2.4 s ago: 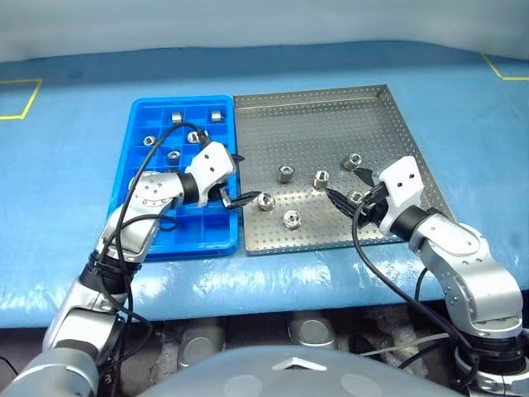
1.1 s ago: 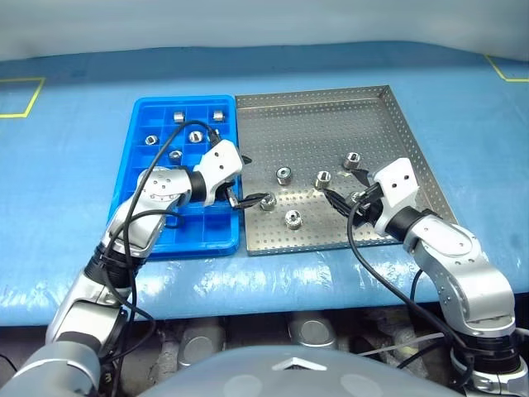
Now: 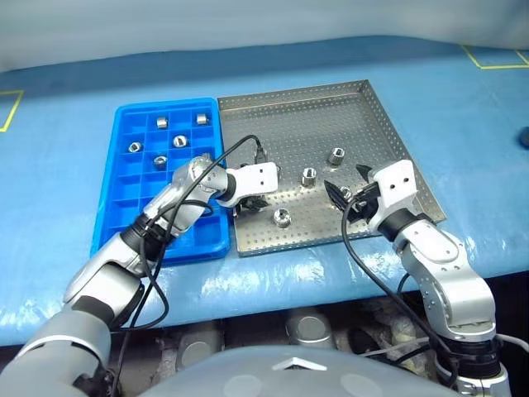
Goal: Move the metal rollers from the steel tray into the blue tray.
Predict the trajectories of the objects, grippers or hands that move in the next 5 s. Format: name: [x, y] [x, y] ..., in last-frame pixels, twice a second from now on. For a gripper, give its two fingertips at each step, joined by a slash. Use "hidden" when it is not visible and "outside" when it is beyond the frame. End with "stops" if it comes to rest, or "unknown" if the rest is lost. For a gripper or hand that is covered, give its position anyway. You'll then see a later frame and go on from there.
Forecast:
metal roller: hidden [255, 174] hidden hidden hidden [145, 181] [131, 186] [131, 186] [134, 183] [130, 185] [125, 189]
metal roller: [274, 172] [273, 174] [284, 175] [298, 175] [298, 176] [286, 174] [276, 172] [284, 176] stops
metal roller: [308, 177] [311, 177] [322, 180] [335, 183] [335, 183] [323, 179] [311, 177] [308, 176] [312, 177] [310, 177] [304, 176]
metal roller: [282, 218] [284, 218] [293, 219] [303, 222] [303, 222] [294, 219] [285, 217] [283, 217] [286, 217] [284, 217] [280, 217]
metal roller: [336, 156] [339, 157] hidden hidden hidden [350, 160] [340, 156] [337, 156] [341, 157] [339, 156] [333, 154]
blue compartment tray: [164, 179] [165, 177] [176, 174] [190, 170] [190, 170] [179, 173] [166, 177] [164, 178] [167, 176] [165, 178] [159, 180]
left gripper: [271, 204]/[266, 194] [264, 183]/[264, 172] [206, 170]/[201, 160] [176, 166]/[166, 158] [186, 155]/[163, 145] [268, 180]/[253, 164] [282, 184]/[277, 168] [275, 175]/[270, 168] [274, 172]/[268, 167] [280, 177]/[275, 170] [278, 181]/[272, 172]
right gripper: [324, 180]/[355, 165] [323, 176]/[355, 161] [312, 177]/[341, 160] [298, 178]/[326, 160] [303, 179]/[330, 160] [317, 185]/[346, 167] [322, 185]/[354, 170] [320, 183]/[352, 168] [315, 185]/[345, 168] [313, 188]/[342, 171] [314, 190]/[345, 174]

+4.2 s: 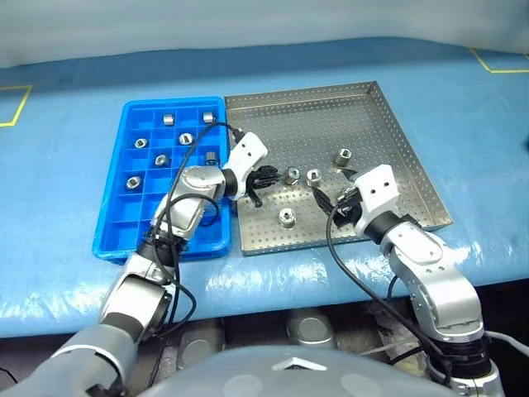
metal roller: [133, 183] [128, 187] [122, 190] [125, 189] [124, 189] [124, 190] [128, 187] [149, 175] [160, 172] [155, 174] [154, 175]
metal roller: [291, 175] [288, 175] [286, 174] [287, 174] [285, 174] [286, 174] [290, 175] [308, 179] hidden [317, 180] [313, 180]
metal roller: [313, 178] [307, 177] [302, 176] [303, 176] [301, 176] [302, 176] [305, 178] [322, 184] hidden [333, 185] [330, 185]
metal roller: [287, 218] [283, 217] [279, 217] [280, 217] [279, 217] [277, 207] [241, 180] [159, 207] [148, 217] hidden hidden
metal roller: [343, 157] [337, 155] [331, 154] [333, 155] [331, 155] [331, 155] [336, 156] [361, 165] [371, 170] hidden hidden
metal roller: [348, 196] [343, 194] [337, 193] [338, 193] [337, 193] [337, 193] [341, 195] [363, 205] [372, 210] hidden hidden
blue compartment tray: [168, 176] [162, 179] [157, 181] [158, 180] [157, 181] [158, 181] [162, 179] [183, 172] [193, 169] [189, 170] [187, 171]
left gripper: [281, 175]/[277, 169] [279, 179]/[274, 171] [277, 182]/[270, 173] [286, 219]/[282, 205] [286, 222]/[283, 208] [284, 211]/[281, 200] [248, 183]/[242, 173] [167, 212]/[157, 201] [167, 217]/[155, 204] [228, 195]/[206, 176] [241, 190]/[218, 170]
right gripper: [312, 187]/[341, 170] [313, 189]/[343, 172] [315, 190]/[345, 175] [312, 188]/[343, 172] [313, 188]/[343, 172] [312, 188]/[344, 173] [304, 188]/[333, 171] [283, 188]/[309, 170] [282, 187]/[305, 168] [311, 180]/[327, 166] [321, 184]/[334, 172]

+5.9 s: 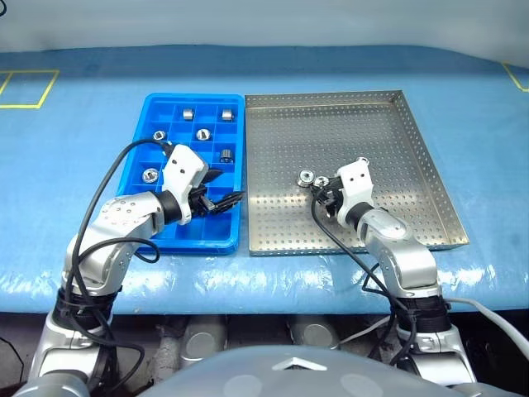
metal roller: [150, 175] hidden hidden hidden hidden [142, 179] [142, 179] hidden hidden [141, 169] [142, 170]
metal roller: [306, 179] [279, 170] [268, 168] [267, 171] [271, 175] [284, 186] [274, 171] [194, 178] [186, 194] [162, 182] [156, 179]
metal roller: [322, 184] [299, 176] [291, 174] [289, 177] [292, 179] [306, 180] [315, 159] [302, 165] [300, 165] [298, 165] [295, 167]
metal roller: [361, 165] hidden hidden [351, 161] [351, 161] [351, 162] hidden hidden hidden [360, 165] [362, 165]
left gripper: [246, 192]/[223, 171] [261, 184]/[243, 159] [273, 184]/[258, 158] [278, 187]/[268, 160] [281, 184]/[271, 166] [295, 188]/[281, 180] [282, 173]/[271, 165] [204, 182]/[189, 171] [196, 198]/[181, 187] [172, 184]/[157, 175] [169, 180]/[150, 173]
right gripper: [313, 189]/[330, 179] [287, 182]/[306, 167] [278, 182]/[298, 165] [278, 187]/[296, 169] [280, 187]/[298, 170] [298, 189]/[308, 167] [305, 167]/[317, 146] [289, 171]/[307, 153] [287, 170]/[305, 152] [285, 170]/[303, 152] [283, 172]/[301, 155]

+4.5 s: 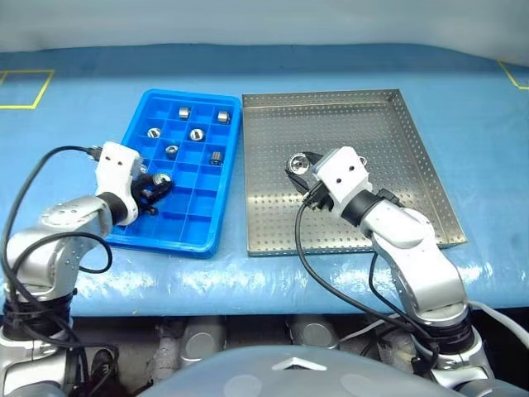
metal roller: [141, 169] [142, 170] hidden hidden hidden hidden hidden [164, 171] [144, 180] stops
metal roller: [162, 182] [156, 179] hidden hidden [178, 201] [177, 199] [183, 198] [187, 194] hidden hidden hidden
metal roller: [298, 165] [295, 167] [297, 165] [299, 163] [280, 163] [215, 165] [212, 160] [212, 175] hidden hidden hidden
metal roller: [360, 165] [362, 165] [363, 165] [364, 165] [360, 165] [364, 167] [365, 167] [371, 170] [352, 162] stops
metal roller: hidden hidden hidden hidden hidden [364, 208] [365, 208] [369, 211] [352, 201] stops
blue compartment tray: [174, 170] [176, 169] [181, 169] [186, 169] [186, 170] [189, 170] [190, 169] [198, 167] [177, 173] stops
left gripper: [172, 184]/[157, 175] [169, 180]/[150, 173] [189, 191]/[167, 180] [209, 202]/[185, 186] [180, 154]/[149, 137] [169, 160]/[136, 147] [169, 161]/[136, 151] [203, 163]/[172, 150] [259, 168]/[232, 150] [268, 171]/[241, 152] [262, 168]/[234, 152]
right gripper: [285, 170]/[303, 152] [283, 172]/[301, 155] [284, 170]/[303, 153] [286, 168]/[305, 152] [268, 168]/[288, 152] [205, 173]/[222, 156] [203, 167]/[220, 151] [217, 144]/[243, 123] [320, 163]/[341, 147] [339, 161]/[358, 152] [340, 158]/[357, 151]

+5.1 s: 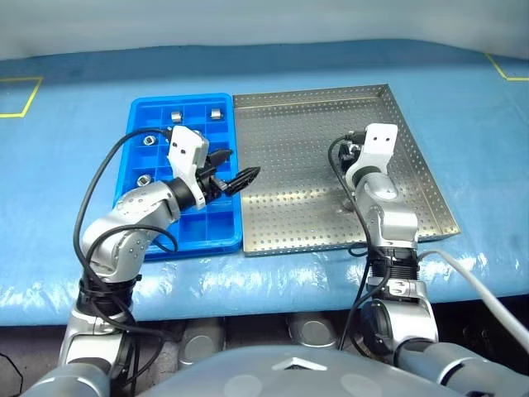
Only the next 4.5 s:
metal roller: [350, 159] [192, 191] [191, 222] [193, 227] [189, 230] [192, 229] [195, 229] [198, 227] [195, 229] [193, 232]
metal roller: [351, 202] [354, 203] [356, 205] hidden hidden hidden hidden [226, 181] hidden hidden
left gripper: [260, 167]/[232, 151] [171, 110]/[134, 100] [185, 145]/[153, 132] [228, 171]/[200, 154] [275, 199]/[253, 178] [247, 182]/[221, 163] [218, 164]/[189, 148] [200, 154]/[168, 141] [232, 168]/[205, 150] [264, 183]/[241, 160]
right gripper: [341, 158]/[357, 151] [178, 198]/[197, 177] [173, 229]/[196, 211] [248, 214]/[269, 197] [326, 200]/[347, 188] [287, 194]/[307, 182] [247, 188]/[266, 177] [217, 187]/[235, 175] [258, 190]/[280, 170] [299, 194]/[325, 165]

